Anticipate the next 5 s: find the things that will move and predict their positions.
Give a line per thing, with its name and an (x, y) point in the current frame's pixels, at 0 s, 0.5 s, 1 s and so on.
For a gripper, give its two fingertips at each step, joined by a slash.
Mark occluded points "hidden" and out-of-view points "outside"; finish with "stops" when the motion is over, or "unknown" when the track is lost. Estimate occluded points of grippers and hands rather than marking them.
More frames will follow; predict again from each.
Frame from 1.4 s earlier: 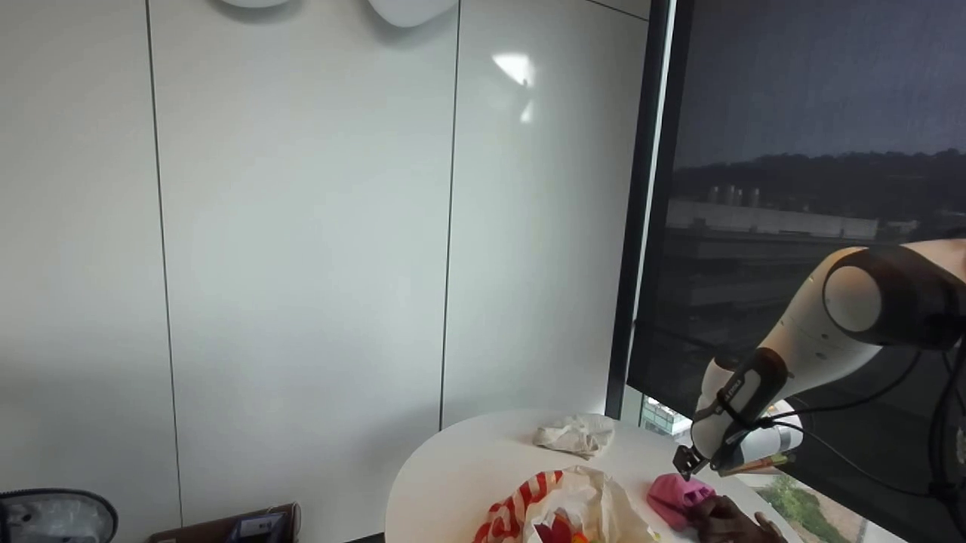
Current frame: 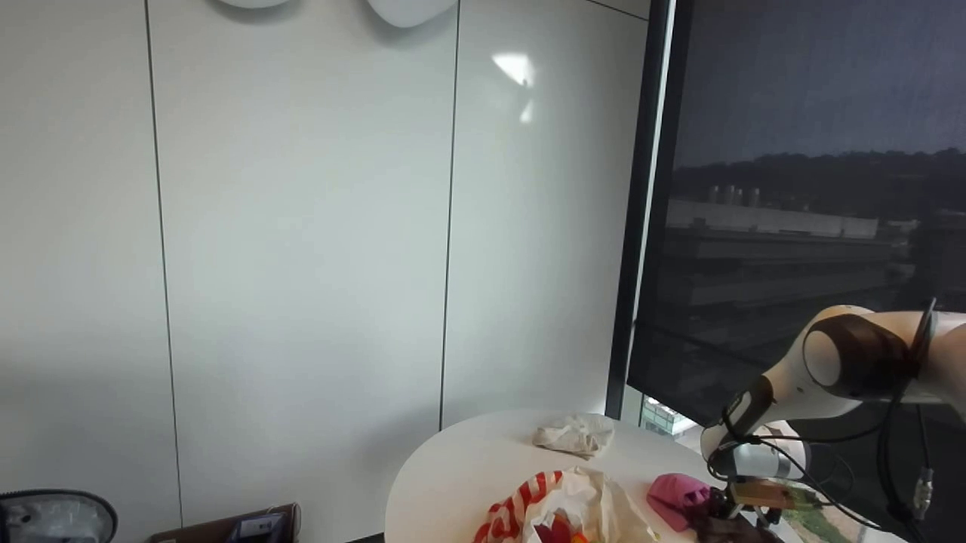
brown plush toy: (730, 526) (736, 517) (727, 501) (693, 490) (653, 510) (612, 531) (594, 533) (578, 534) (574, 534) (579, 535) (581, 535)
gripper: (759, 534)/(726, 531) (748, 531)/(737, 530) (737, 493)/(731, 493) (693, 492)/(688, 493) (634, 534)/(631, 538) (605, 539)/outside outside (566, 538)/outside outside outside (583, 527)/outside

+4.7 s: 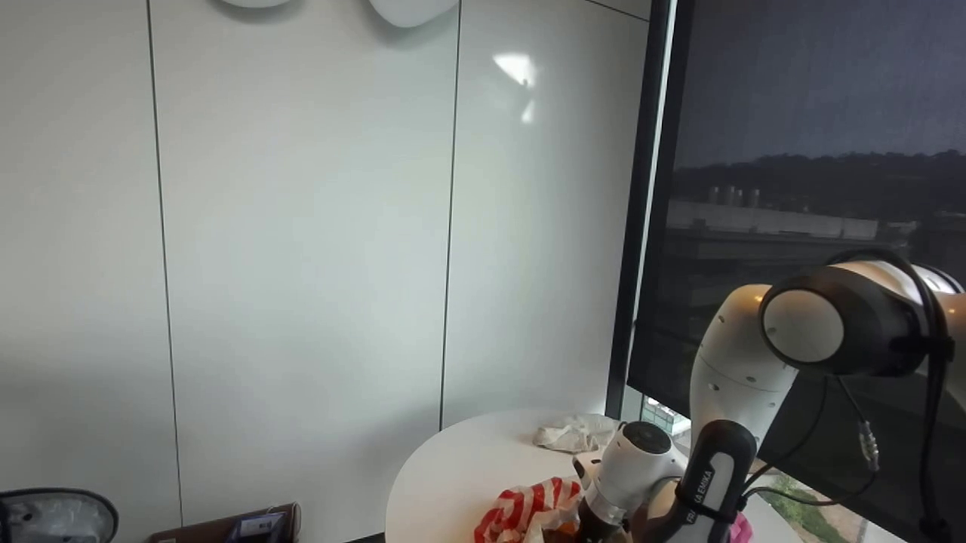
gripper: outside (590, 517)/outside (624, 536)/outside outside outside outside outside outside outside outside outside

